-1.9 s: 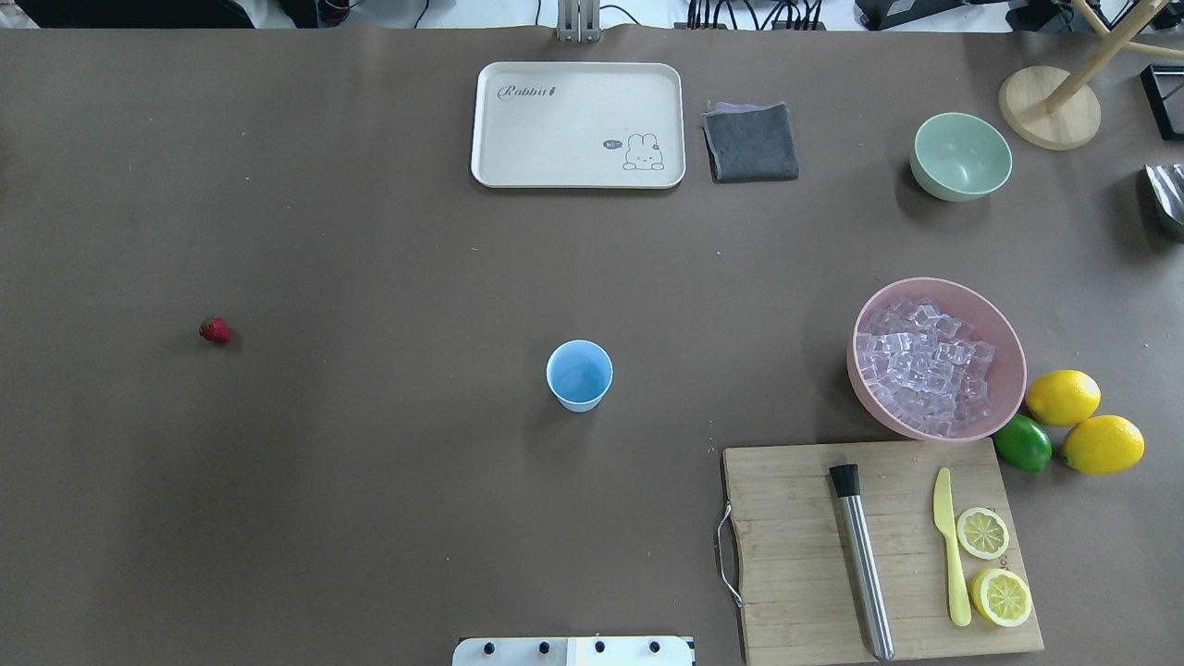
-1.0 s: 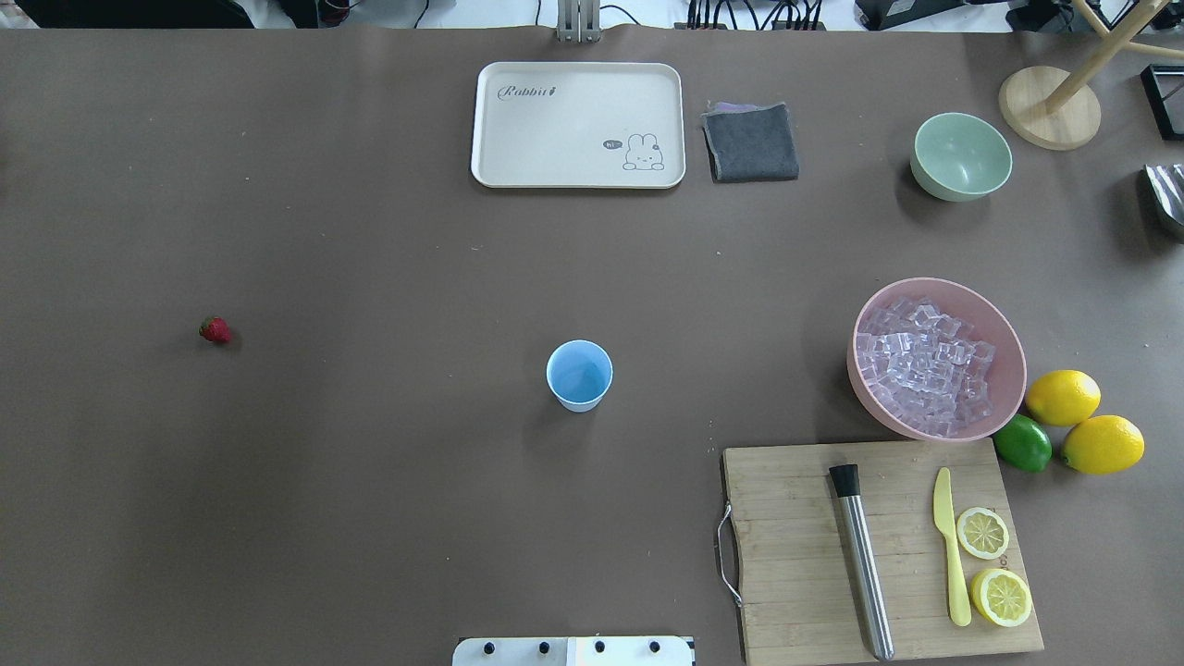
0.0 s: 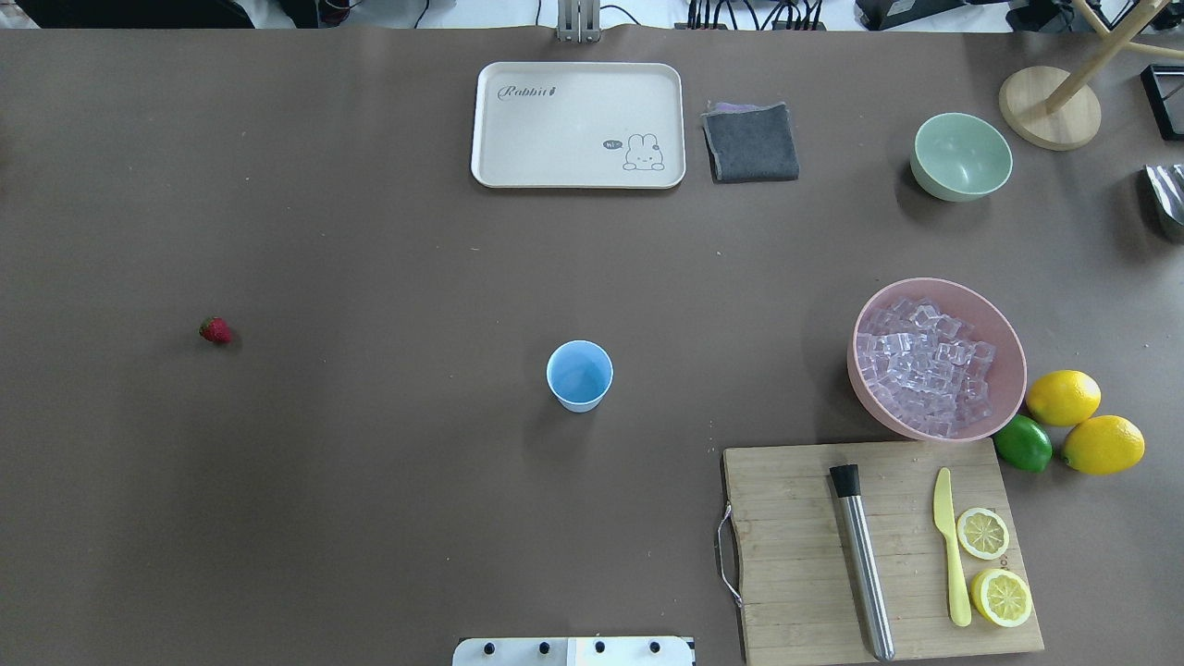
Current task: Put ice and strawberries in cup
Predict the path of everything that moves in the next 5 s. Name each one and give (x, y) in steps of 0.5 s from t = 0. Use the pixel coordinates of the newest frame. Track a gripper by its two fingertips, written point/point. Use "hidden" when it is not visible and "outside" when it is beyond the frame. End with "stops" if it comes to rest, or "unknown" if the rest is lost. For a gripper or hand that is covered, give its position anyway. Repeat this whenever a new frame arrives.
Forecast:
clear ice cube: (895, 344) (895, 344) (895, 344) (895, 344) (895, 344) (895, 344) (895, 344) (895, 346) (868, 324) (837, 300) hidden
robot's right gripper: outside (1056, 251)/(1131, 265) (958, 291)/(1033, 310) (925, 317)/(989, 335) (886, 326)/(942, 341) (878, 344)/(919, 353) (879, 348)/(919, 352) (883, 349)/(916, 352) (896, 331)/(915, 333) (831, 303)/(851, 305) (685, 329)/(705, 328)

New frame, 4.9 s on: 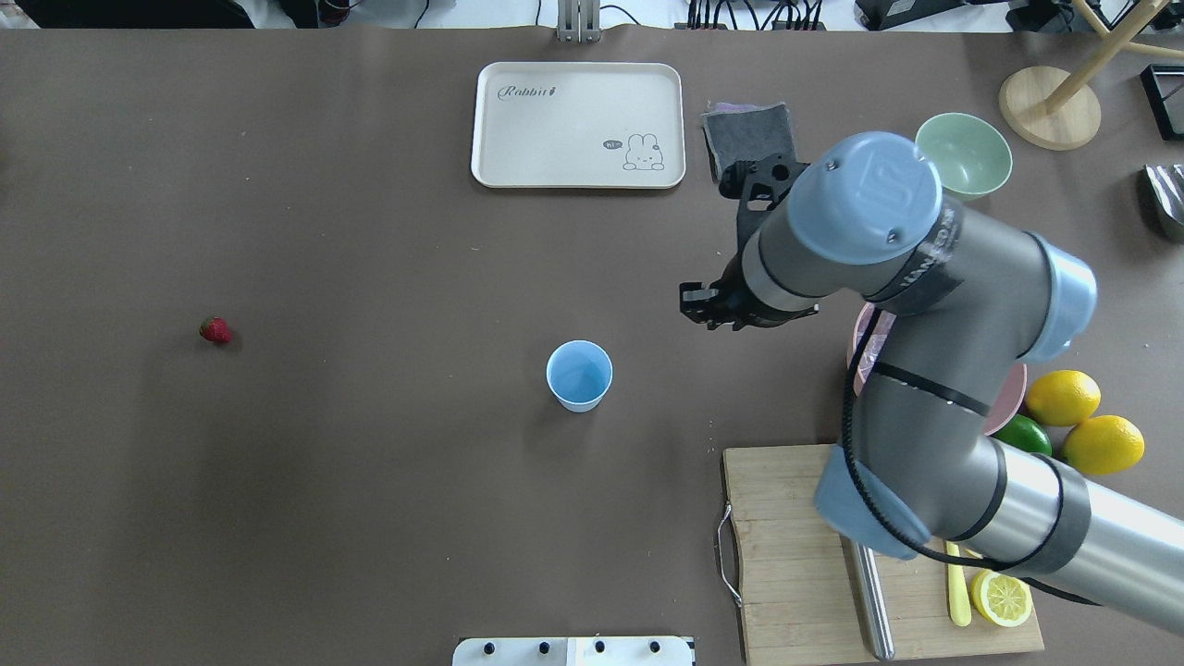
robot's right gripper: (712, 321)/(731, 321) (605, 344)/(625, 344) (576, 360)/(596, 360) (553, 354)/(596, 356) (597, 348)/(674, 354) (741, 331)/(820, 327) (844, 326)/(917, 319) (906, 330)/(977, 327) (921, 331)/(986, 337) (921, 335)/(984, 342) (909, 351)/(971, 358)

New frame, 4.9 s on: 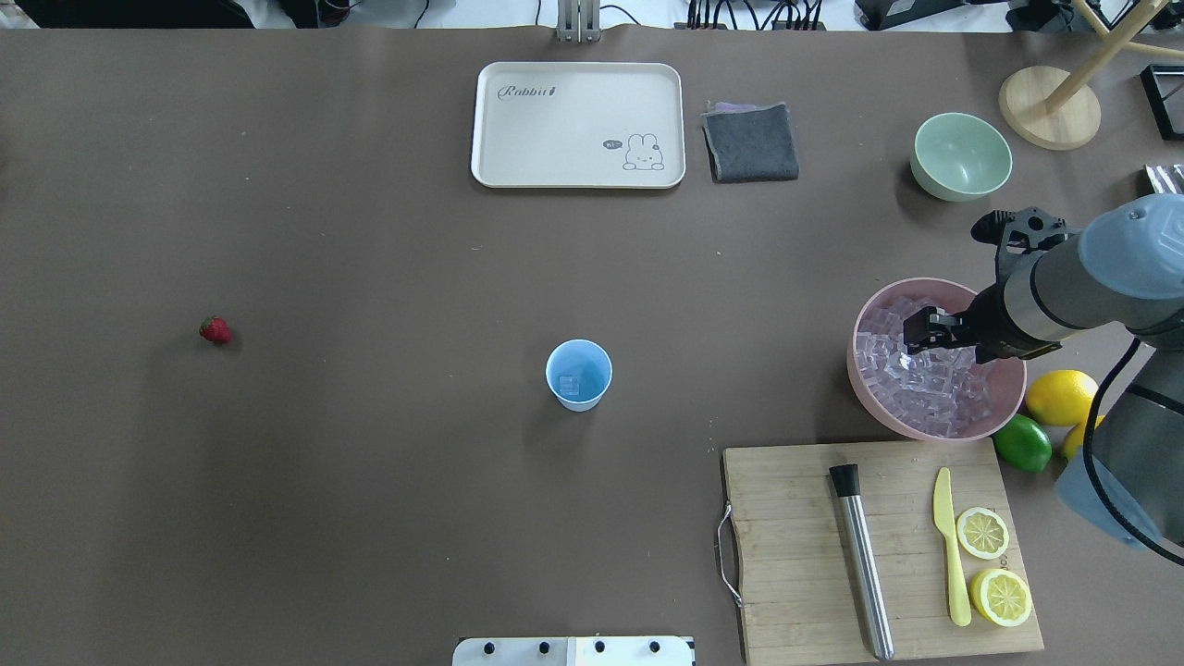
clear ice cube: (929, 366) (929, 366) (925, 356) (922, 345) (918, 334) (823, 307) (737, 313) (622, 326) hidden (581, 390) (581, 390)
robot's right gripper: (909, 349)/(972, 357) (913, 359)/(968, 364) (913, 363)/(951, 366) (910, 355)/(948, 358) (900, 329)/(938, 334) (793, 301)/(833, 306) (655, 315)/(696, 314) (572, 331)/(613, 329) (555, 360)/(596, 357) (530, 352)/(606, 349) (613, 338)/(689, 339)

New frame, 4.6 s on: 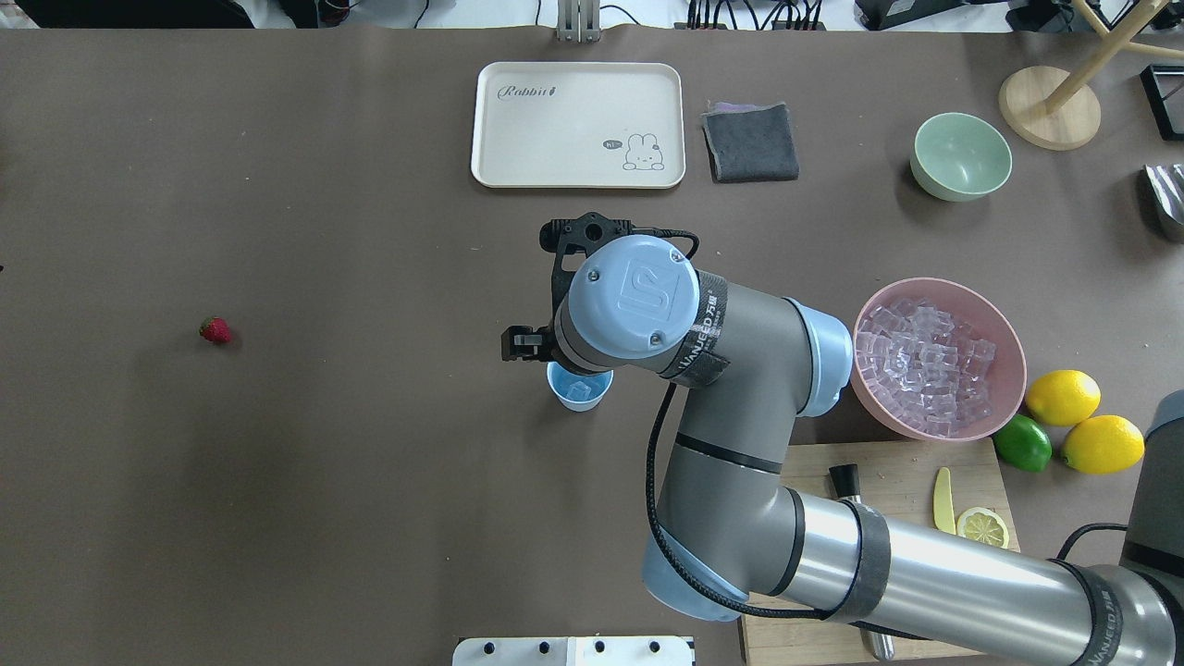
robot's left gripper: outside outside outside/(3, 259) outside/(6, 252) outside/(9, 252) (22, 259)/(85, 267) (117, 294)/(180, 305) (174, 305)/(236, 315) (179, 308)/(236, 319) (188, 319)/(241, 330) (199, 326)/(237, 334)
robot's right gripper: (534, 348)/(610, 346) (669, 325)/(746, 325) (881, 268)/(957, 253) (1113, 263)/outside outside outside stops

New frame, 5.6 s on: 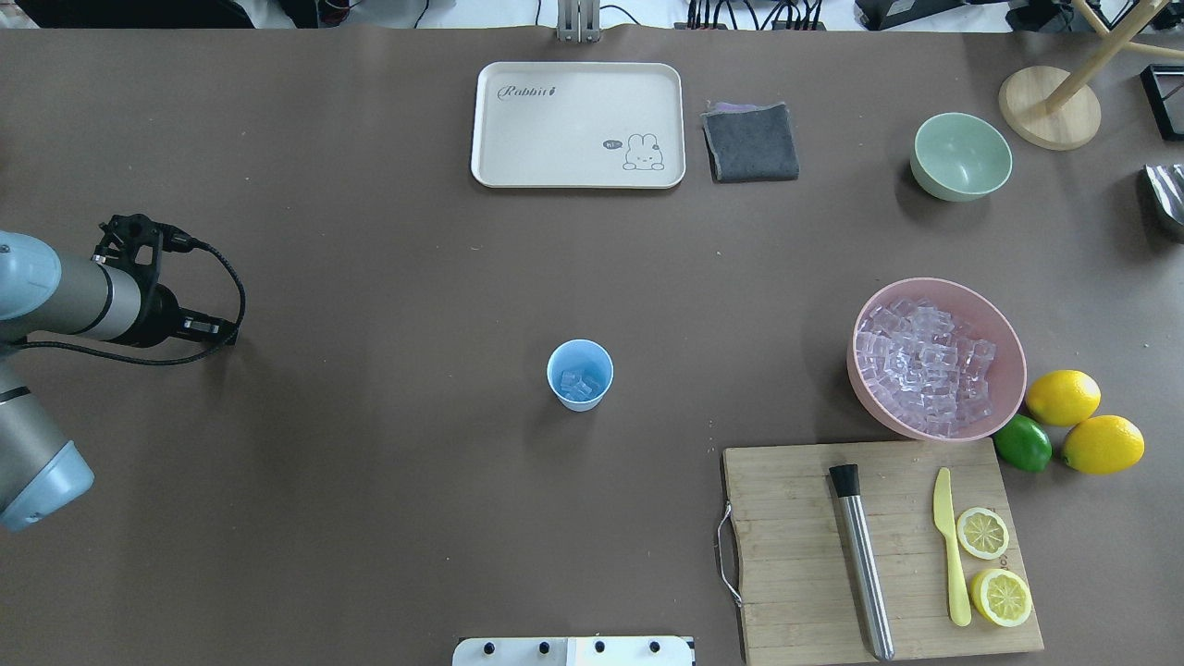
robot's left gripper: (200, 328)/(236, 335) (224, 327)/(247, 332) (319, 315)/(341, 318) (490, 373)/(514, 373) (560, 399)/(584, 399) (562, 367)/(587, 366) (562, 361)/(595, 359) (531, 355)/(596, 350) (400, 295)/(461, 294) (184, 239)/(242, 253) outside/(10, 212)

